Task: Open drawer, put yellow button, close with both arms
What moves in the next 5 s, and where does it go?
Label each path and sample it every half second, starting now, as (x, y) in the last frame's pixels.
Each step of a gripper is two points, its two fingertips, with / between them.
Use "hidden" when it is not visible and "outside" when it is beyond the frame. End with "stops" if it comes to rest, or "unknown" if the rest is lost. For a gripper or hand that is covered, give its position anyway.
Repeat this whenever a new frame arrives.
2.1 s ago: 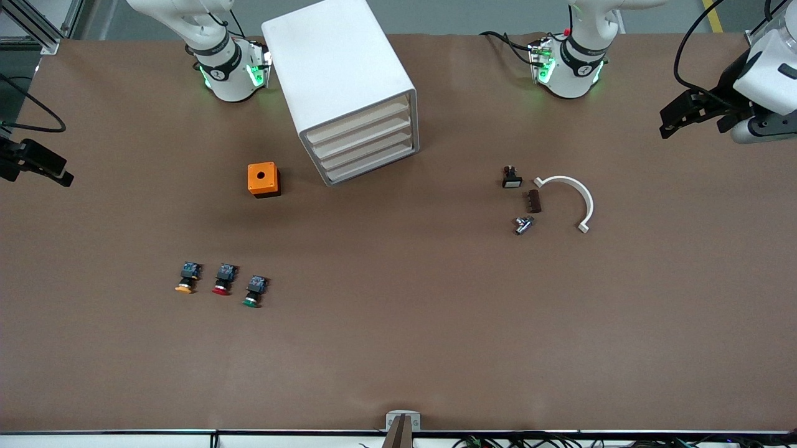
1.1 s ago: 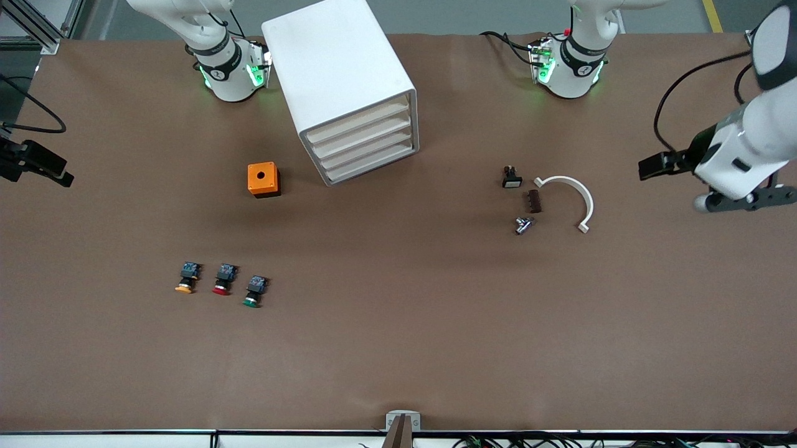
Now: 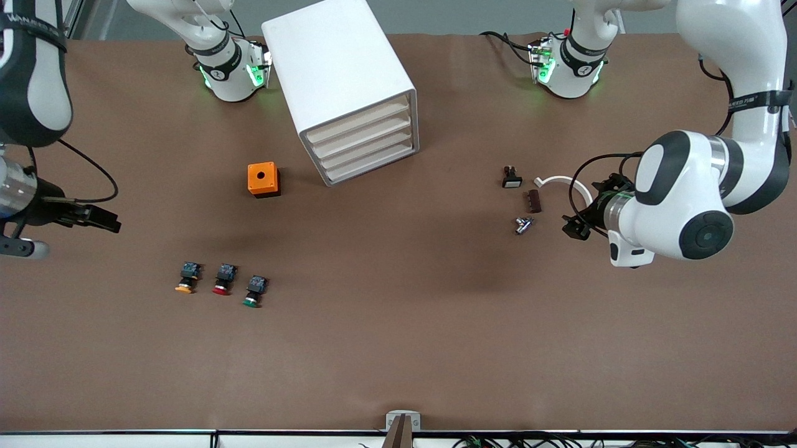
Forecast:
yellow push button: (188, 277) (188, 277) (188, 277) (188, 277) (188, 277) (186, 279) (180, 281) (177, 272) (183, 253) (211, 231) (268, 209)
white cabinet drawer: (341, 76) (341, 76) (341, 76) (341, 76) (341, 76) (341, 76) (341, 76) (341, 76) (345, 83) (361, 118) (365, 129)
robot's left gripper: (566, 217)/(593, 187) (555, 205)/(573, 170) (509, 183)/(520, 148) (466, 159)/(473, 130) (439, 144)/(440, 122) (409, 154)/(405, 134) (387, 138)/(382, 119) (380, 127)/(375, 112) (374, 117)/(373, 113) (398, 161)/(397, 158) (408, 182)/(407, 177)
robot's right gripper: (75, 223)/(117, 228) (109, 247)/(147, 252) (143, 259)/(177, 263) (167, 266)/(199, 270) (174, 267)/(203, 271) (183, 264)/(196, 266) (176, 268)/(190, 270) (180, 253)/(194, 258) (190, 231)/(201, 240) (221, 208)/(231, 221) (288, 187)/(296, 203)

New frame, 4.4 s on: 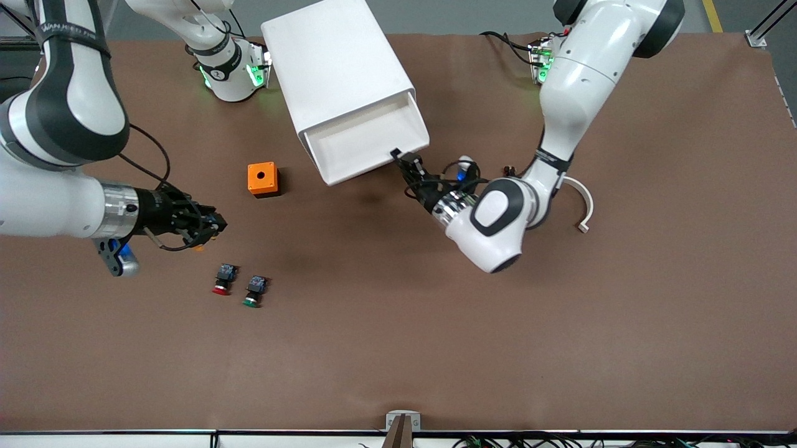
yellow push button: (204, 234) (261, 212) (318, 190) (357, 179) (369, 186) (372, 188) (372, 188) (372, 188) (372, 188) hidden (341, 124)
white cabinet drawer: (360, 117) (365, 127) (369, 138) (372, 144) (372, 144) (372, 144) (372, 144) (372, 144) (366, 131) (348, 92) (342, 77)
robot's left gripper: (393, 155)/(392, 151) (408, 180)/(407, 176) (419, 199)/(419, 179) (471, 220)/(474, 187) (518, 229)/(530, 191) (517, 216)/(545, 184) (443, 217)/(479, 199) (388, 223)/(426, 217) (379, 200)/(415, 197) (353, 154)/(387, 148) (347, 142)/(381, 136)
robot's right gripper: (215, 211)/(224, 224) (279, 190)/(288, 205) (342, 169)/(349, 184) (373, 163)/(379, 177) (384, 172)/(389, 186) (373, 172)/(381, 204) (304, 200)/(326, 231) (206, 234)/(238, 258) (79, 233)/(117, 244) (33, 218)/(79, 222) (31, 210)/(82, 212)

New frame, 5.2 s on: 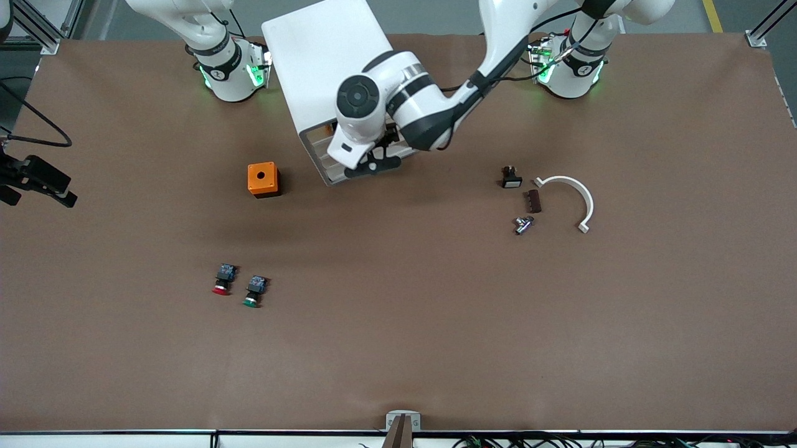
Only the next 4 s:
robot's left gripper: (349, 150)/(383, 143) (442, 216)/(478, 198) (565, 216)/(609, 201) (645, 191)/(695, 183) (657, 178)/(710, 171) (667, 159)/(719, 153) (675, 155)/(727, 148) (670, 156)/(723, 150) (663, 156)/(714, 151)
robot's right gripper: (21, 202)/(73, 203) (17, 191)/(69, 193) (6, 189)/(58, 192) stops

